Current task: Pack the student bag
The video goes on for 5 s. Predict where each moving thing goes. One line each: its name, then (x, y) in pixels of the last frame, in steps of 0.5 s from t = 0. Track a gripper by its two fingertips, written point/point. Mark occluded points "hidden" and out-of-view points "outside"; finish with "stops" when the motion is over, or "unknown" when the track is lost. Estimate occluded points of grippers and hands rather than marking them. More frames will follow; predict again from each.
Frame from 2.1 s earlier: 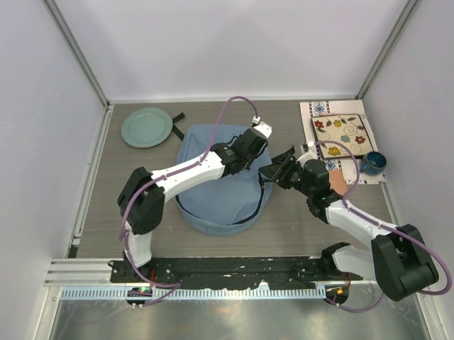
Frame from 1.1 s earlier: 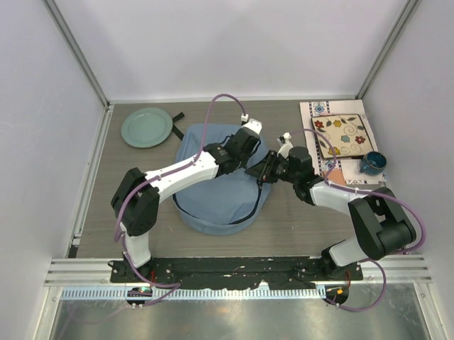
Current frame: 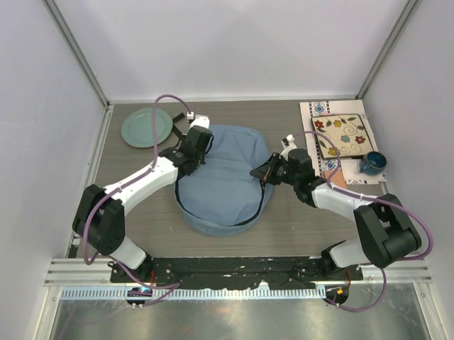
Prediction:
brown leather wallet: (336, 183) (336, 183) (336, 183) hidden hidden hidden (336, 183) (331, 183) (320, 183) (320, 182) (315, 182)
robot's left gripper: (193, 153)/(194, 153) (191, 164)/(191, 164) (175, 173)/(183, 172) (158, 177)/(181, 172) (152, 174)/(178, 168) (170, 169)/(195, 165) (192, 162)/(214, 162) (208, 162)/(229, 164) (240, 163)/(261, 167) (253, 162)/(274, 168) (255, 165)/(276, 171)
robot's right gripper: (253, 172)/(253, 173) (255, 173)/(255, 173) (259, 171)/(267, 175) (276, 164)/(292, 172) (315, 169)/(335, 186) (336, 172)/(355, 189) (331, 169)/(350, 185) (323, 173)/(341, 187) (307, 177)/(320, 187) (326, 160)/(343, 175) (321, 168)/(338, 182)

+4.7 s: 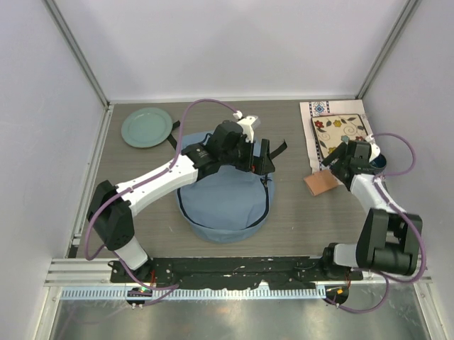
brown leather wallet: (321, 182) (312, 182) (307, 183) (307, 183) (307, 183) (305, 182) (304, 183) (297, 178) (272, 147) (260, 145) (251, 146)
robot's left gripper: (253, 163)/(274, 169) (256, 166)/(277, 172) (260, 172)/(281, 177) (282, 174)/(303, 178) (286, 184)/(303, 184) (292, 185)/(301, 185) (294, 183)/(294, 183) (289, 181)/(289, 181) (271, 148)/(271, 148) (252, 145)/(252, 145) (249, 148)/(249, 148)
robot's right gripper: (327, 163)/(343, 178) (316, 169)/(332, 182) (310, 172)/(324, 185) (316, 175)/(328, 187) (315, 174)/(325, 183) (311, 174)/(320, 182) (310, 176)/(319, 184) (315, 165)/(328, 178) (311, 152)/(320, 166) (265, 156)/(269, 167) (261, 149)/(260, 161)

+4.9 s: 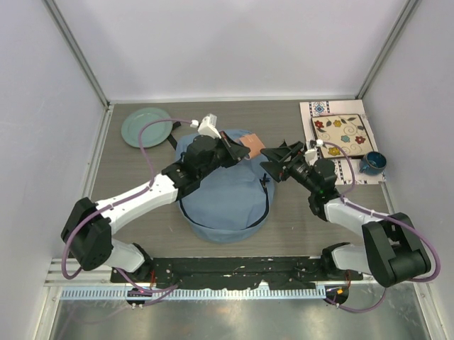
brown leather wallet: (251, 146) (254, 143) (256, 140) (259, 142) (262, 144) (260, 147) (259, 149) (259, 149) (260, 149) (263, 148) (272, 155)
robot's left gripper: (248, 149)/(249, 149) (252, 146)/(252, 146) (251, 148)/(251, 147) (248, 152)/(261, 147) (233, 155)/(253, 151) (235, 145)/(250, 140) (245, 150)/(254, 147) (249, 148)/(250, 148) (252, 149)/(252, 149) (248, 151)/(253, 148) (215, 144)/(236, 143)
robot's right gripper: (261, 150)/(261, 162) (256, 148)/(253, 161) (256, 149)/(255, 149) (257, 153)/(257, 154) (259, 154)/(259, 154) (259, 156)/(259, 157) (258, 158)/(258, 158) (258, 156)/(260, 161) (259, 151)/(260, 157) (261, 152)/(261, 153) (274, 160)/(274, 161)

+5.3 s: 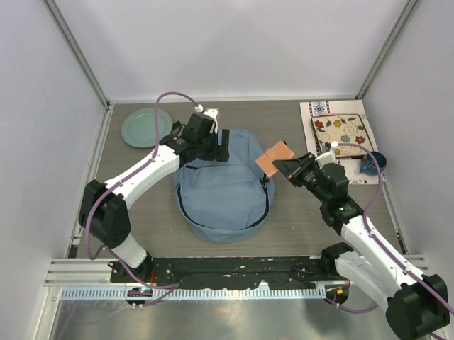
brown leather wallet: (275, 159) (275, 159) (275, 159) (274, 160) (273, 160) (273, 160) (272, 160) (272, 160) (272, 160) (272, 161) (265, 159)
robot's left gripper: (208, 154)/(229, 156) (213, 158)/(233, 161) (218, 159)/(238, 164) (218, 163)/(237, 167) (221, 172)/(231, 175) (223, 179)/(225, 179) (216, 176)/(230, 175) (207, 176)/(222, 168) (205, 169)/(216, 161) (213, 164)/(213, 163) (205, 165)/(223, 161)
robot's right gripper: (275, 162)/(275, 163) (274, 163)/(275, 163) (274, 163)/(275, 164) (274, 163)/(274, 164) (273, 163)/(274, 164) (272, 163)/(273, 164) (272, 163)/(273, 164) (272, 163)/(273, 164) (272, 163)/(273, 164) (271, 164)/(272, 165) (264, 161)/(265, 162)

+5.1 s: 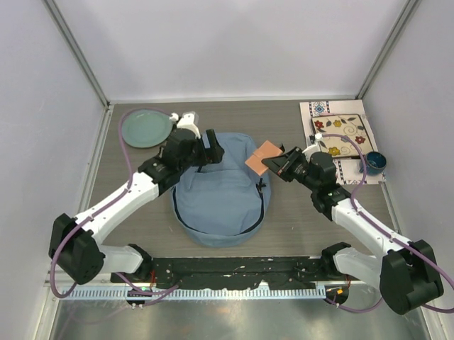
brown leather wallet: (263, 158) (263, 158) (262, 159) (260, 161) (237, 168) (229, 181) (224, 189) (223, 181) stops
robot's left gripper: (201, 152)/(223, 150) (210, 156)/(229, 162) (213, 161)/(224, 165) (218, 160)/(218, 160) (221, 156)/(221, 156) (215, 155)/(215, 155) (219, 154)/(220, 154) (220, 156)/(220, 156) stops
robot's right gripper: (263, 161)/(264, 162) (263, 162)/(264, 163) (263, 162)/(264, 163) (260, 164)/(261, 165) (238, 171)/(239, 172) (230, 184)/(231, 185) (227, 192)/(228, 193) (227, 181)/(228, 182) (229, 186)/(229, 187) stops

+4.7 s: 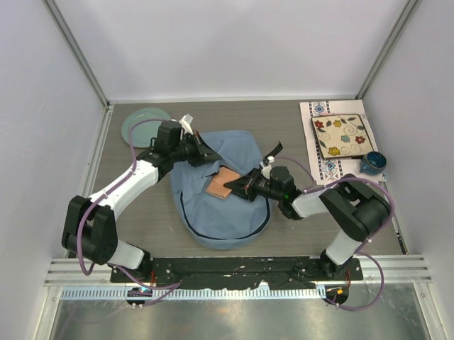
blue backpack: (221, 188) (226, 189) (235, 188) stops
brown leather wallet: (223, 183) (231, 182) (247, 175) (266, 173) (280, 173) (288, 173) (290, 173) (288, 174) (278, 172) (260, 174) (245, 178)
robot's left gripper: (221, 157)/(221, 157) (219, 163)/(219, 163) (199, 159)/(213, 154) (227, 154)/(243, 162) (233, 163)/(246, 178) (228, 162)/(238, 178) (225, 164)/(232, 176) (229, 169)/(229, 169) (232, 168)/(233, 168) (231, 164)/(232, 164) (231, 162)/(231, 163)
robot's right gripper: (224, 186)/(225, 188) (235, 183)/(235, 184) (246, 178)/(246, 180) (263, 175)/(265, 176) (279, 177)/(280, 178) (289, 175)/(290, 177) (289, 176)/(290, 177) (286, 176)/(287, 177) (278, 175)/(279, 176) (259, 177)/(260, 178) (244, 181)/(245, 182)

